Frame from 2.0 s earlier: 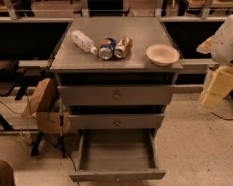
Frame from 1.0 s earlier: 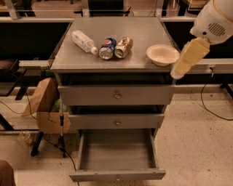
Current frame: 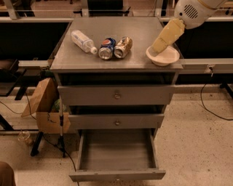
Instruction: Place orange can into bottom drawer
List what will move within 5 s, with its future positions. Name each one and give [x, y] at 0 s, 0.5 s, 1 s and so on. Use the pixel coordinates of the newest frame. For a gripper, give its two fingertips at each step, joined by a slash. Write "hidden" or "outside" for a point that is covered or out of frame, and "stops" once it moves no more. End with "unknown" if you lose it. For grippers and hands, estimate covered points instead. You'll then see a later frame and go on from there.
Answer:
orange can: [123, 47] [123, 47] [123, 47] [123, 47] [123, 47] [123, 47] [123, 47] [124, 46] [126, 45] [128, 43] [130, 41]
robot gripper with yellow fingers: [151, 54]/[152, 49] [144, 53]/[145, 48] [121, 52]/[122, 47] [110, 51]/[111, 47] [113, 51]/[114, 47] [117, 51]/[117, 46] [118, 52]/[118, 45] [119, 54]/[119, 44] [121, 53]/[120, 43] [124, 51]/[122, 41] [126, 49]/[124, 39]

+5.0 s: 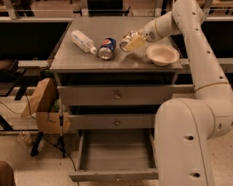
orange can: [130, 41] [143, 36] [155, 31] [168, 38] [183, 70] [178, 91] [177, 98] [163, 115] [139, 141] [125, 151] [125, 150]
robot gripper with yellow fingers: [126, 49]/[124, 39] [138, 46]/[136, 35] [150, 43]/[148, 31] [163, 51]/[161, 38] [178, 82]/[175, 69] [173, 101]/[171, 90] [171, 107]/[170, 97] [157, 119]/[158, 114] [131, 142]/[135, 144] [118, 150]/[122, 154] [117, 149]/[121, 154]

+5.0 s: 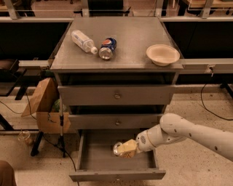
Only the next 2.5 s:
orange can: [125, 150] [122, 144] [118, 139] [117, 140] [119, 142] [119, 143]
robot gripper with yellow fingers: [117, 149]/[121, 154] [114, 143]/[119, 147] [111, 137]/[116, 144] [110, 136]/[115, 145] [110, 138]/[116, 147] [111, 139]/[117, 149]

